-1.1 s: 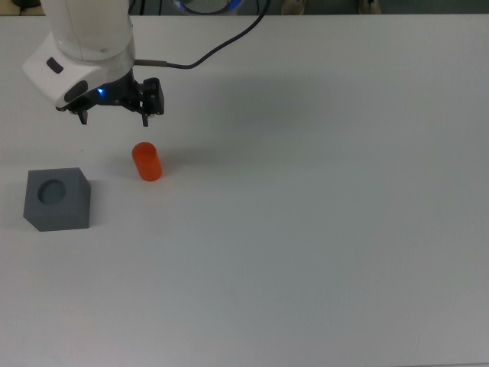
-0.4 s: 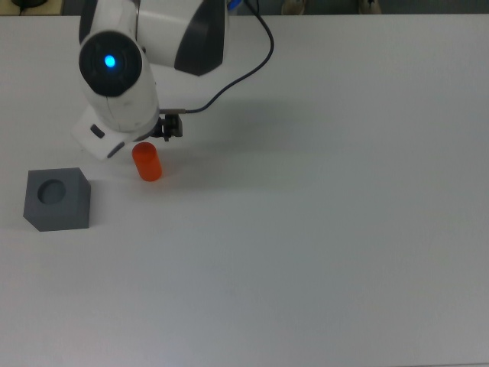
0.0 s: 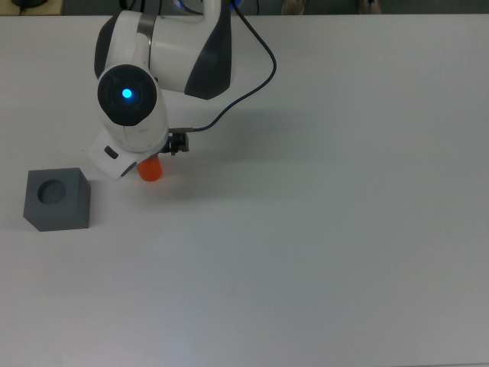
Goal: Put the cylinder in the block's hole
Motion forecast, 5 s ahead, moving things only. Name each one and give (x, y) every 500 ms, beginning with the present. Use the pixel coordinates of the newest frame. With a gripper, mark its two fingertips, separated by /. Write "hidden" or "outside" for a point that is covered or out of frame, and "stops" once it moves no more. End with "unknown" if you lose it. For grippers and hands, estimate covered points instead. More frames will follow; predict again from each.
orange cylinder: (147, 161) (149, 164) (97, 156) (21, 163) (36, 176) (47, 177) (50, 178) stops
gripper: (127, 153)/(171, 152) (136, 157)/(161, 156) (83, 144)/(110, 147) (10, 147)/(37, 153) (25, 160)/(51, 166) (35, 163)/(61, 169) (39, 163)/(68, 169) (12, 142)/(65, 152) (31, 116)/(87, 123) (89, 124)/(146, 125) (94, 123)/(150, 123)

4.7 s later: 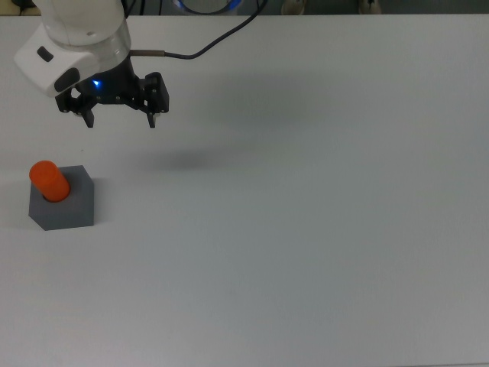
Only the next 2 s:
gripper: (94, 123)/(150, 123) (94, 123)/(150, 123) (88, 122)/(144, 123) (83, 122)/(139, 123) (83, 122)/(138, 124)

